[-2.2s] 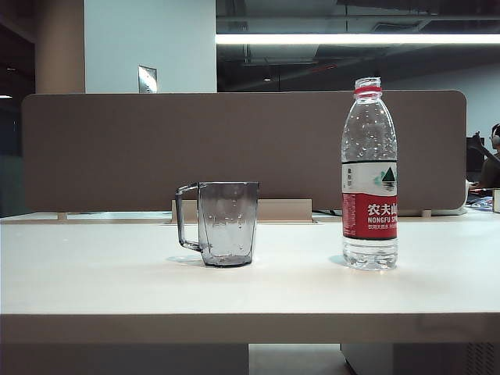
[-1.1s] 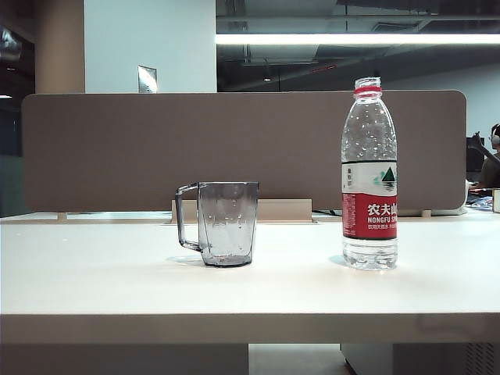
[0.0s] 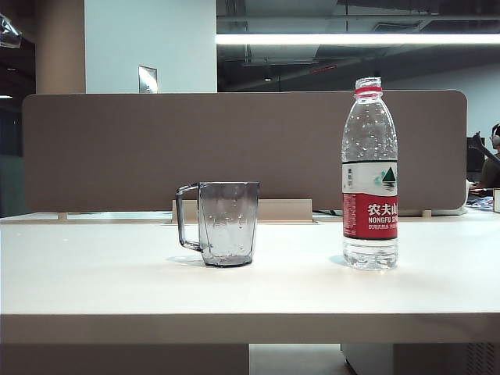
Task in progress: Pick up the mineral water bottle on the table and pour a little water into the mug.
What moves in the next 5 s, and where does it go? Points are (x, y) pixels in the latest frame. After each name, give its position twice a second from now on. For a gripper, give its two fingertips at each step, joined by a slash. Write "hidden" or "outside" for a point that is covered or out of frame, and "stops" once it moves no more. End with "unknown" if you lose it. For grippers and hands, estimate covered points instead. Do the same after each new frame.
robot's right gripper: outside outside outside (459, 22)/(467, 23) (472, 136)/(481, 138) (472, 186)/(489, 187) (467, 213)/(486, 213) (393, 209)/(444, 211) (357, 194)/(410, 195) (337, 203)/(386, 204) (327, 208)/(374, 208)

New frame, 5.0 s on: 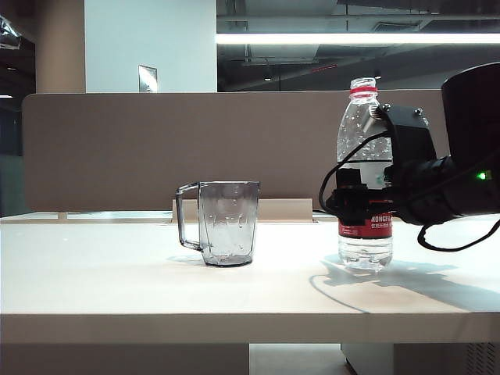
clear water bottle with red label: (365, 178) (361, 178) (355, 178) (342, 178) (324, 174) (323, 176) (323, 166) (321, 155) (323, 149) stops
robot's right gripper: (327, 208)/(374, 208) (334, 207)/(367, 207) (334, 208)/(358, 206) (331, 210)/(351, 202) (324, 205)/(337, 189) (332, 205)/(337, 183) (333, 181)/(336, 158) (336, 181)/(334, 158) (340, 169)/(336, 146) stops

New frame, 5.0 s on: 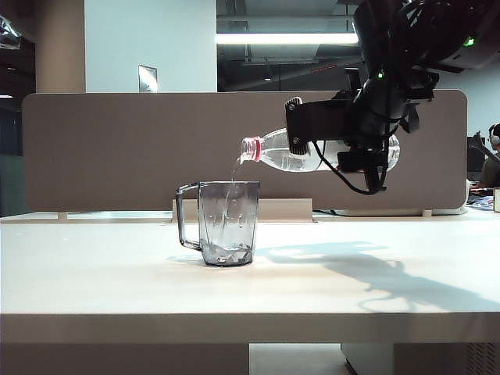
clear water bottle with red label: (323, 151) (318, 149) (313, 148) (307, 146) (308, 161) (310, 175) (309, 177) (307, 177) stops
robot's right gripper: (340, 170)/(336, 147) (339, 170)/(337, 147) (313, 193)/(323, 174) (293, 177)/(315, 172) (292, 183)/(316, 182) (288, 201)/(311, 202) (287, 204)/(311, 206) (279, 212)/(322, 214) (282, 203)/(331, 206) (337, 157)/(358, 159) (427, 120)/(428, 120)

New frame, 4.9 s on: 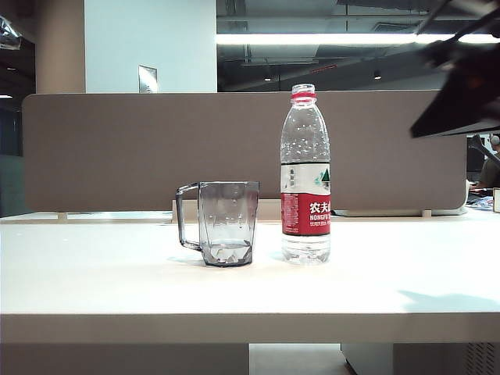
robot's left gripper: (20, 44)/(20, 44) (20, 43)/(20, 43) (20, 43)/(20, 43) (20, 43)/(20, 43) (20, 43)/(20, 43) (20, 43)/(20, 43) (19, 42)/(19, 42) outside outside outside outside
robot's right gripper: (415, 125)/(416, 125) (495, 109)/(495, 109) outside outside outside outside stops

